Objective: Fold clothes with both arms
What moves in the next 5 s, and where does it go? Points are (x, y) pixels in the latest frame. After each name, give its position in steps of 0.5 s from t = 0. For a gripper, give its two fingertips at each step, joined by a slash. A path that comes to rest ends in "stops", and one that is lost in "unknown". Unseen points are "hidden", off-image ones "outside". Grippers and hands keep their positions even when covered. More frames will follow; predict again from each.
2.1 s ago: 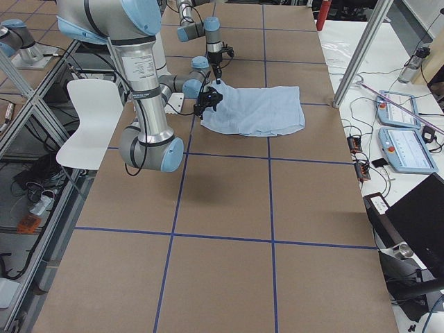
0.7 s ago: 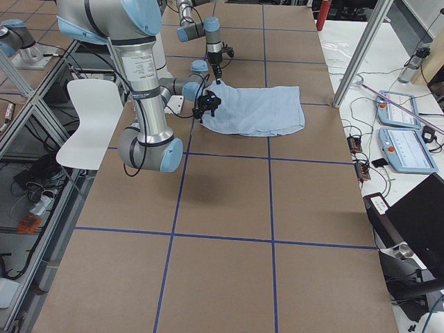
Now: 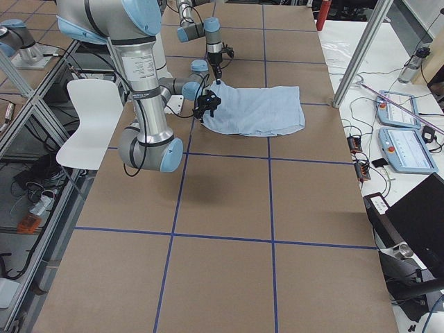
light blue garment: (253, 110) (253, 110) (253, 110) (253, 109) (249, 106) (244, 103) stops
robot's left gripper: (219, 84)/(219, 84) (219, 85)/(219, 85) (219, 85)/(219, 85) (219, 84)/(219, 84) (214, 75)/(214, 75) (202, 65)/(202, 65) (195, 59)/(195, 59) (217, 65)/(217, 65) (243, 64)/(243, 64) (254, 74)/(254, 74) (259, 76)/(259, 76)
robot's right gripper: (212, 117)/(202, 122) (211, 117)/(203, 121) (207, 119)/(205, 119) (206, 116)/(205, 116) (205, 107)/(205, 108) (197, 90)/(197, 91) (190, 79)/(190, 79) (212, 85)/(212, 85) (236, 92)/(236, 92) (250, 94)/(249, 94) (255, 99)/(255, 99)

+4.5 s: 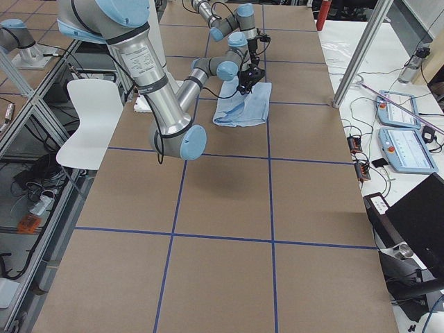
robot's left gripper: (254, 74)/(254, 74) (259, 76)/(259, 76) (261, 79)/(261, 79) (267, 70)/(272, 72) (268, 63)/(274, 66) (269, 58)/(274, 61) stops
robot's right gripper: (250, 94)/(250, 94) (255, 99)/(255, 99) (255, 101)/(255, 101) (261, 102)/(255, 107) (255, 88)/(247, 100) (242, 90)/(241, 102) (244, 95)/(245, 105) (247, 96)/(247, 106) (256, 94)/(257, 104) (275, 94)/(276, 104) (280, 93)/(281, 104)

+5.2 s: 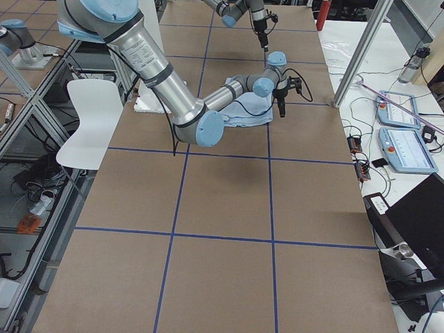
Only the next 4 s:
robot's left gripper: (264, 50)/(268, 54) (267, 27)/(266, 33) outside/(269, 5) outside/(264, 3) outside/(260, 3) outside/(252, 1) outside stops
robot's right gripper: (281, 101)/(282, 113) (288, 139)/(294, 152) (281, 181)/(291, 199) (272, 203)/(281, 224) (270, 205)/(272, 228) (267, 199)/(266, 223) (259, 209)/(256, 233) (252, 218)/(250, 244) (252, 219)/(250, 245)

